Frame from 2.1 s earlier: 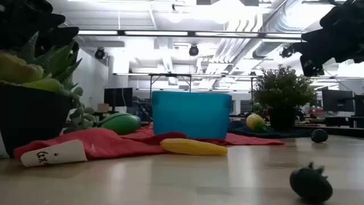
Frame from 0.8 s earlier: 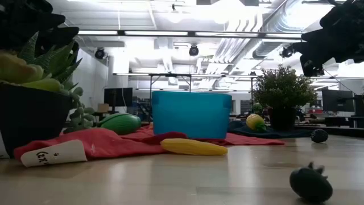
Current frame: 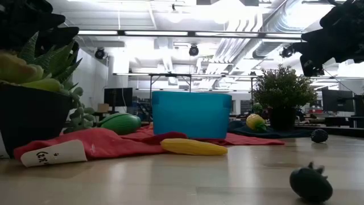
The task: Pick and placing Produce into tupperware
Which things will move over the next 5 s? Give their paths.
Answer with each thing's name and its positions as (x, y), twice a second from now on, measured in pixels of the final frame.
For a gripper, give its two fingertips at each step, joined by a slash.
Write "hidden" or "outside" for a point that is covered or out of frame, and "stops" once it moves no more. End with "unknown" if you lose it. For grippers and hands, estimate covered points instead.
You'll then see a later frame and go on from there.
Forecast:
robot's left gripper: (77, 30)/(64, 20) (77, 29)/(64, 20) (77, 29)/(64, 20) (77, 29)/(64, 20) (77, 29)/(64, 20) (77, 30)/(64, 20) (76, 29)/(64, 20) (77, 29)/(64, 20) (81, 14)/outside (90, 14)/(85, 0) (93, 19)/(89, 7)
robot's right gripper: (302, 38)/(294, 46) (302, 38)/(294, 46) (302, 38)/(294, 46) (302, 38)/(294, 46) (302, 38)/(294, 46) (302, 39)/(294, 46) (302, 38)/(294, 46) (302, 39)/(294, 46) (298, 28)/(294, 40) (284, 40)/(283, 50) (285, 19)/(282, 28)

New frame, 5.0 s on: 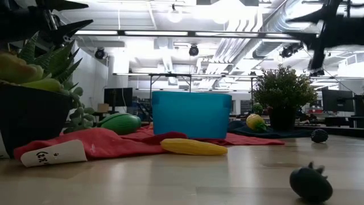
robot's left gripper: (93, 19)/(89, 7) (93, 19)/(89, 7) (93, 19)/(89, 6) (93, 21)/(89, 8) (94, 25)/(90, 12) (94, 30)/(91, 18) (94, 32)/(92, 20) (94, 32)/(92, 20) (94, 35)/(91, 22) stops
robot's right gripper: (285, 19)/(282, 28) (282, 20)/(283, 30) (298, 63)/(299, 68) (306, 93)/(310, 95) (304, 112)/(308, 113) (310, 124)/(318, 124) (305, 123)/(316, 124) (307, 127)/(317, 129) stops

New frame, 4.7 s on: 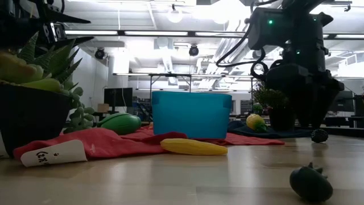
dark toy blackberry: (319, 136) (319, 136) (321, 136) (320, 136) (320, 136) (319, 135) (289, 118) (253, 97) (222, 81) (210, 84) (197, 87)
robot's left gripper: (94, 36)/(91, 24) (94, 36)/(91, 23) (94, 36)/(91, 23) (94, 40)/(92, 27) (94, 40)/(92, 27) (94, 40)/(92, 27) (94, 40)/(92, 27) (94, 40)/(92, 27) (94, 42)/(92, 29) (93, 48)/(92, 36) (93, 48)/(92, 35)
robot's right gripper: (304, 128)/(316, 129) (308, 131)/(319, 132) (308, 135)/(319, 135) (316, 142)/(326, 141) (314, 142)/(322, 141) (315, 142)/(321, 141) (281, 119)/(287, 121) (244, 93)/(249, 97) (211, 76)/(216, 82) (188, 63)/(193, 70) (183, 82)/(188, 86)

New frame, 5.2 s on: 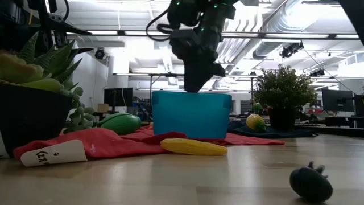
robot's left gripper: (93, 48)/(92, 36) (93, 48)/(92, 35) (93, 48)/(92, 35) (93, 41)/(91, 28) outside outside outside outside outside stops
robot's right gripper: (186, 90)/(191, 93) (186, 104)/(192, 107) (183, 104)/(192, 108) (195, 71)/(202, 76) (229, 37)/(234, 40) (296, 56)/(299, 66) outside outside outside outside outside

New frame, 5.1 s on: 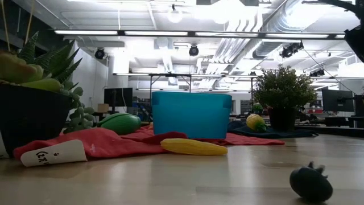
red toy strawberry: hidden hidden hidden hidden hidden hidden hidden hidden (362, 98) (264, 84) (209, 71)
robot's right gripper: outside outside outside outside outside outside outside outside outside (251, 80)/(255, 87) (196, 69)/(200, 74)

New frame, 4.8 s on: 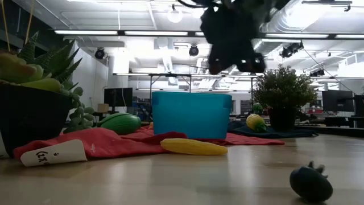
red toy strawberry: (216, 68) (198, 76) (201, 82) hidden hidden hidden hidden hidden hidden hidden hidden
robot's right gripper: (208, 65)/(212, 72) (194, 74)/(197, 79) (196, 86)/(199, 89) (191, 100)/(196, 102) (189, 98)/(197, 102) (218, 76)/(227, 77) (245, 92)/(263, 93) (245, 108)/(264, 109) (247, 115)/(264, 117) (246, 126)/(263, 127) (241, 126)/(255, 128)

